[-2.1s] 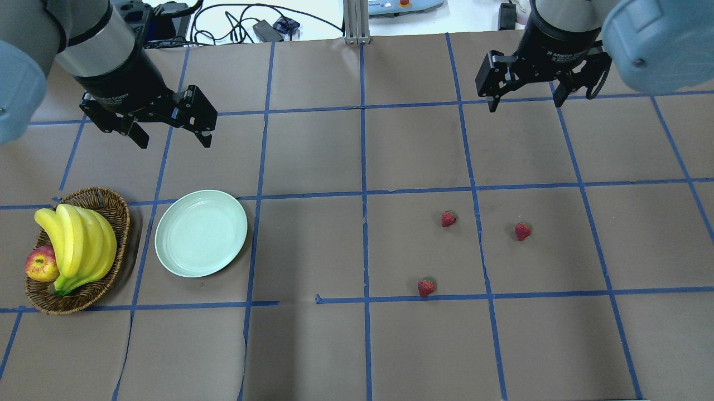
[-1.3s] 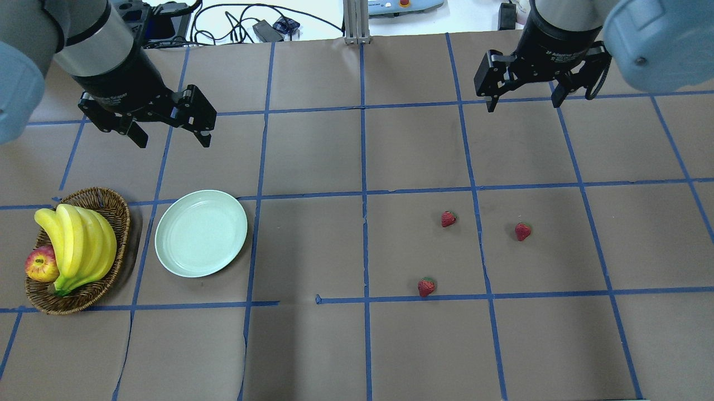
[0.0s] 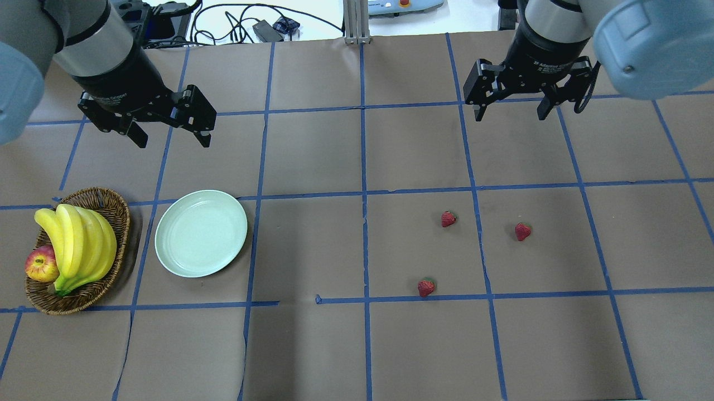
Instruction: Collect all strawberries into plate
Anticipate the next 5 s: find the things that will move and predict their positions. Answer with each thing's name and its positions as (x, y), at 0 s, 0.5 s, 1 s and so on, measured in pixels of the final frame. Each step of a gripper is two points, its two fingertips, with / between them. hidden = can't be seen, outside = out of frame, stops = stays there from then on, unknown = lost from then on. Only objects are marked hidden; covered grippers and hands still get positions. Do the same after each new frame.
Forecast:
red strawberry: (523, 232) (523, 232) (523, 232) (523, 232) (523, 232) (523, 232) (523, 232) (523, 228) (518, 204) (492, 179) (435, 185)
robot's right gripper: (480, 116)/(538, 115) (486, 156)/(540, 154) (511, 194)/(557, 190) (506, 228)/(550, 224) (501, 234)/(543, 230) (504, 234)/(543, 230) (509, 234)/(540, 231) (518, 233)/(532, 231) (518, 206)/(533, 205) (488, 179)/(503, 178) (425, 188)/(440, 187)

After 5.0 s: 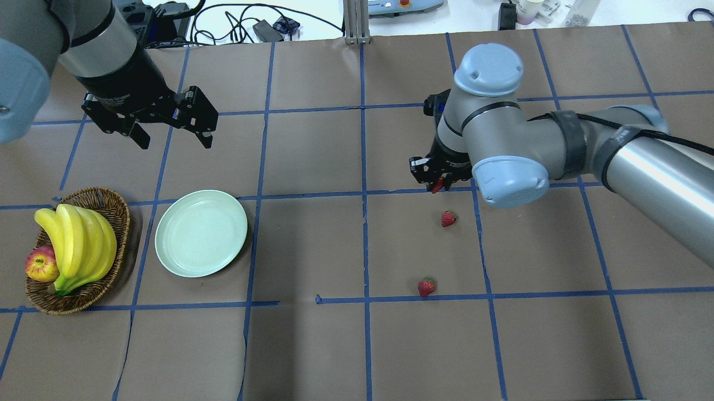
red strawberry: (437, 185) (407, 194) (377, 203) (347, 212) (343, 214) stops
robot's right gripper: (429, 187)/(444, 186) (371, 196)/(385, 195) (346, 206)/(360, 205) (339, 214)/(353, 214) (334, 216)/(360, 214) (349, 205)/(391, 202) (413, 196)/(455, 192) (431, 211)/(472, 205) (432, 224)/(472, 219) (436, 224)/(465, 220) (442, 220)/(457, 218)

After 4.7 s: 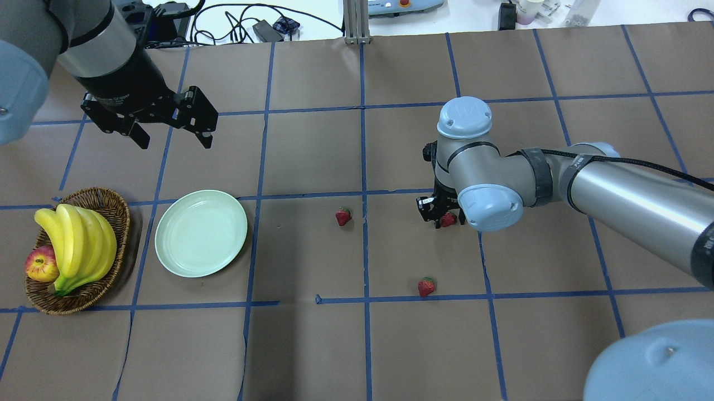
red strawberry: (448, 219) (448, 214) (416, 198) (375, 195) (331, 197) (316, 208) (311, 222) (296, 219) (286, 224) stops
robot's right gripper: (438, 224)/(463, 220) (442, 216)/(456, 215) (413, 198)/(428, 198) (366, 190)/(380, 192) (323, 192)/(338, 194) (309, 214)/(323, 216) (307, 223)/(321, 224) (294, 217)/(327, 221) (306, 209)/(349, 211) (369, 217)/(415, 214) (402, 265)/(447, 261)

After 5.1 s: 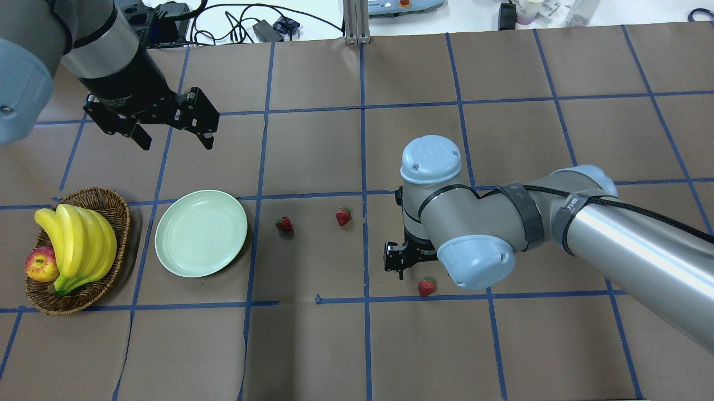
red strawberry: (426, 287) (426, 287) (425, 287) (424, 285) (417, 268) (367, 245) (321, 240) (312, 250) stops
robot's right gripper: (404, 273)/(448, 269) (407, 289)/(450, 287) (406, 287)/(446, 286) (418, 287)/(434, 287) (411, 268)/(426, 268) (355, 243)/(371, 244) (316, 239)/(330, 241) (306, 248)/(321, 250) (300, 250)/(325, 253) (292, 231)/(334, 234) (345, 177)/(389, 182)

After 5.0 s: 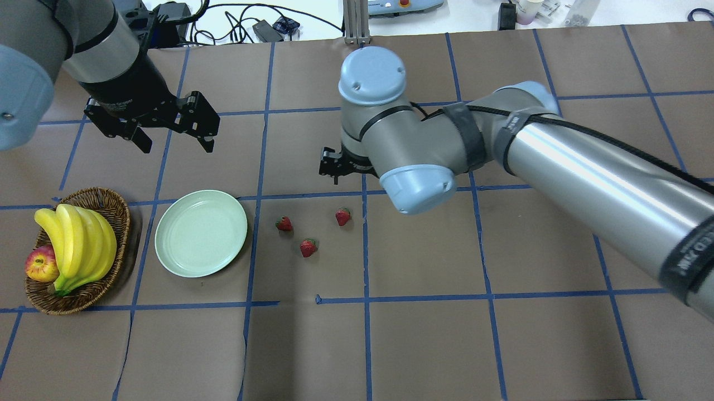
robot's left gripper: (152, 149)/(210, 147) (151, 147)/(208, 145) (151, 147)/(208, 146) (151, 148)/(209, 147) (151, 148)/(208, 146) (153, 151)/(210, 149) (169, 156)/(225, 155) (217, 169)/(266, 169) (241, 185)/(285, 183) (256, 200)/(293, 197) (267, 209)/(300, 207)
robot's right gripper: (340, 181)/(384, 185) (426, 146)/(475, 147) (485, 135)/(539, 132) (507, 117)/(569, 113) (507, 125)/(569, 122) (495, 120)/(556, 122) (495, 117)/(556, 119) (495, 109)/(555, 110) stops

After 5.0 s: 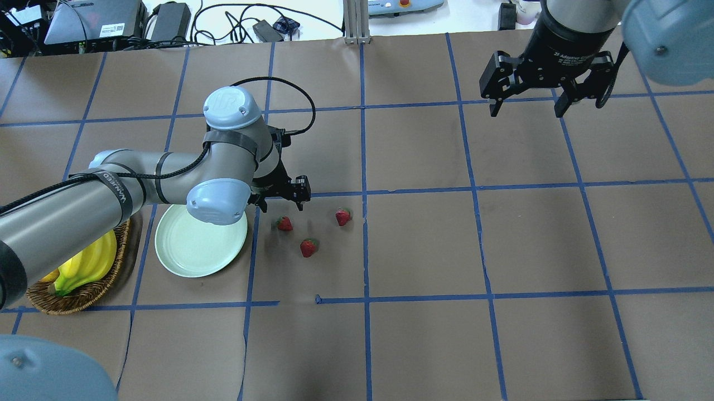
red strawberry: (284, 225) (284, 225) (284, 225) (284, 223) (257, 214) (216, 221) (190, 231) (180, 235) stops
robot's left gripper: (267, 209)/(299, 206) (270, 222)/(302, 219) (273, 227)/(300, 225) (277, 224)/(291, 223) (255, 215)/(270, 215) (210, 222)/(225, 223) (182, 234)/(197, 235) (175, 237)/(190, 239) (171, 238)/(186, 240) (159, 230)/(191, 236) (187, 212)/(221, 216)

